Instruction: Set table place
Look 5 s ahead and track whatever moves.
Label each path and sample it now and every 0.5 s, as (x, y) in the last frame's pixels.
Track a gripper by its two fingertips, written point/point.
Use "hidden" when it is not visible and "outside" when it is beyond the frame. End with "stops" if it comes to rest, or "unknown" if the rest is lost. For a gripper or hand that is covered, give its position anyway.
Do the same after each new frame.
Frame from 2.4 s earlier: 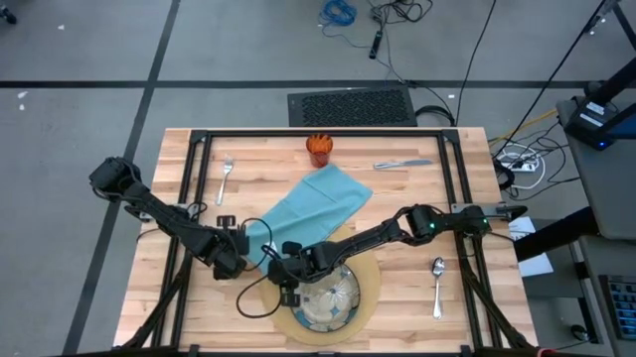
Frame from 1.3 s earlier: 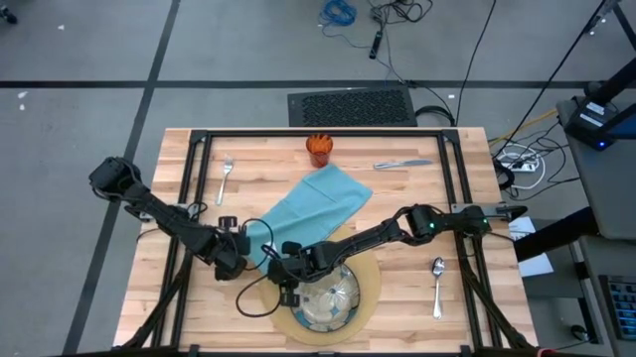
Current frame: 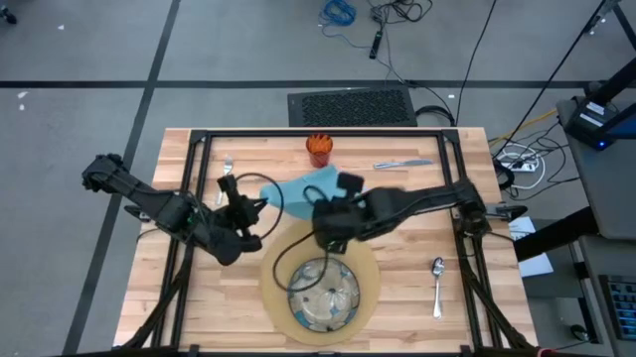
light blue cloth napkin: (310, 194) (322, 200) (333, 205) (338, 210) (341, 216) (343, 223) stops
robot's left gripper: (269, 199)/(269, 199) (279, 193)/(279, 193) (295, 203)/(295, 203) (302, 206)/(302, 206) (317, 212)/(317, 212) (329, 229)/(329, 229) (338, 228)/(338, 228) (347, 233)/(347, 233) (347, 228)/(345, 237) (351, 234)/(347, 244) (352, 233)/(348, 242)
robot's right gripper: (328, 207)/(328, 207) (346, 187)/(346, 187) (363, 209)/(363, 209) (375, 206)/(375, 206) (381, 236)/(381, 236) (378, 266)/(378, 266) (375, 280)/(375, 280) stops

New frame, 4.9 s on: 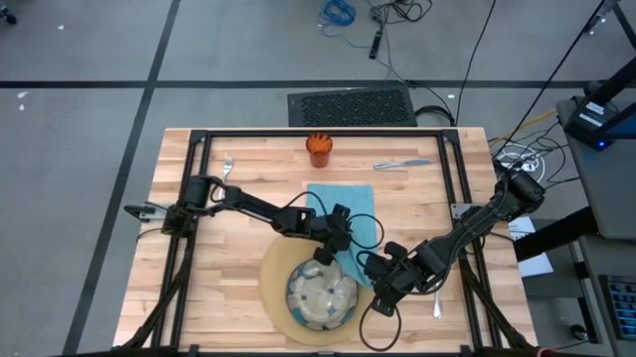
robot's left gripper: (352, 233)/(348, 243) (352, 234)/(348, 243) (351, 240)/(349, 243) (353, 239)/(353, 239) (340, 228)/(340, 228) (322, 227)/(322, 227) (325, 230)/(324, 238) (341, 231)/(343, 248) (348, 230)/(351, 246) (338, 218)/(341, 233) (333, 222)/(336, 233)
robot's right gripper: (373, 283)/(373, 283) (373, 283)/(373, 283) (373, 283)/(373, 283) (372, 284)/(372, 284) (373, 266)/(373, 266) (365, 244)/(365, 244) (369, 247)/(369, 247) stops

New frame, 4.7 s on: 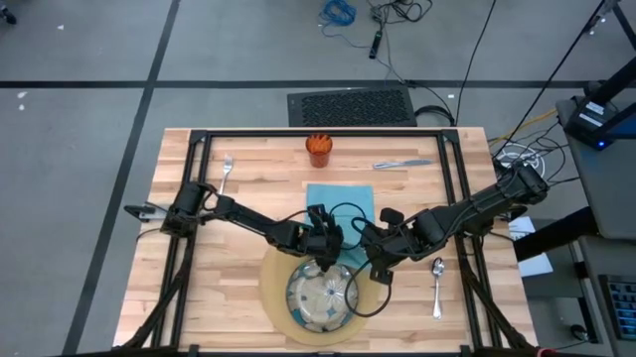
robot's left gripper: (334, 219)/(337, 234) (336, 230)/(336, 232) (328, 227)/(328, 227) (313, 226)/(313, 226) (311, 219)/(311, 219) (307, 203)/(307, 203) (310, 202)/(310, 202) (315, 196)/(315, 196) stops
robot's right gripper: (370, 248)/(370, 248) (370, 248)/(370, 248) (364, 241)/(364, 241) (358, 222)/(358, 222) (356, 211)/(356, 211) (356, 201)/(356, 201) (362, 203)/(362, 203) (367, 197)/(367, 197) (366, 191)/(366, 191) stops

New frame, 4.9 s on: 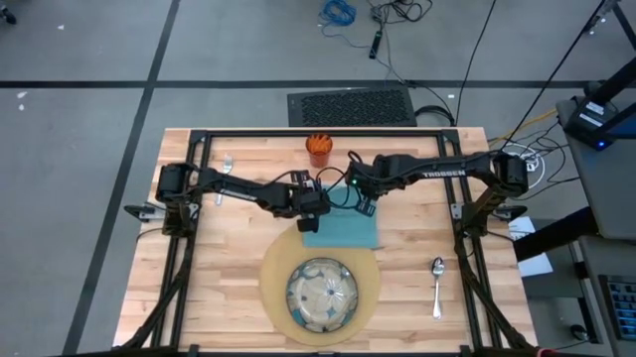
robot's left gripper: (314, 195)/(314, 195) (313, 196)/(313, 196) (312, 188)/(312, 188) (311, 185)/(311, 185) (314, 189)/(314, 189) (314, 188)/(314, 188) (314, 188)/(314, 188) (316, 194)/(316, 196) (305, 175)/(306, 180) (301, 175)/(303, 180) (301, 180)/(303, 185)
robot's right gripper: (367, 189)/(367, 189) (366, 188)/(366, 187) (367, 186)/(370, 181) (367, 186)/(373, 175) (359, 198)/(364, 187) (365, 199)/(368, 190) (368, 230)/(373, 221) (364, 233)/(369, 225) (367, 233)/(372, 225) (370, 234)/(377, 227) (370, 236)/(377, 231)

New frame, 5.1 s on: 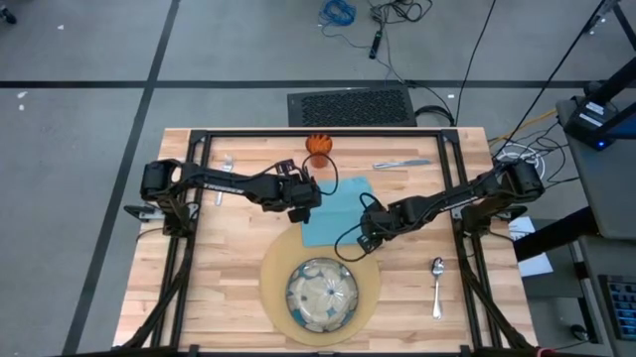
robot's left gripper: (300, 181)/(302, 186) (300, 182)/(302, 188) (309, 209)/(309, 215) (317, 227)/(317, 233) (316, 245)/(315, 251) (314, 243)/(314, 249) (314, 243)/(314, 249) (314, 243)/(314, 248) (314, 243)/(314, 248) (315, 246)/(315, 246) (315, 242)/(315, 242)

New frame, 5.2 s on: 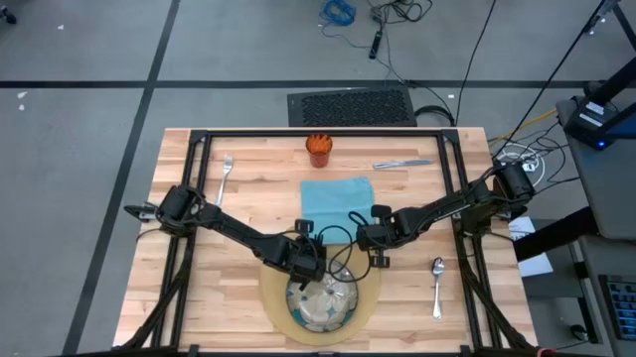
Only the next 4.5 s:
robot's left gripper: (316, 244)/(316, 244) (316, 246)/(316, 252) (313, 244)/(313, 252) (312, 242)/(312, 249) (313, 248)/(313, 255) (313, 246)/(313, 253) (313, 247)/(313, 247) (316, 241)/(316, 241) (312, 239)/(312, 239) (311, 231)/(311, 231)
robot's right gripper: (370, 239)/(370, 239) (370, 239)/(370, 239) (370, 238)/(370, 238) (370, 238)/(370, 238) (370, 239)/(370, 239) (370, 239)/(370, 239) (370, 239)/(370, 239) (371, 235)/(371, 235) (371, 225)/(371, 225) (370, 220)/(370, 220)

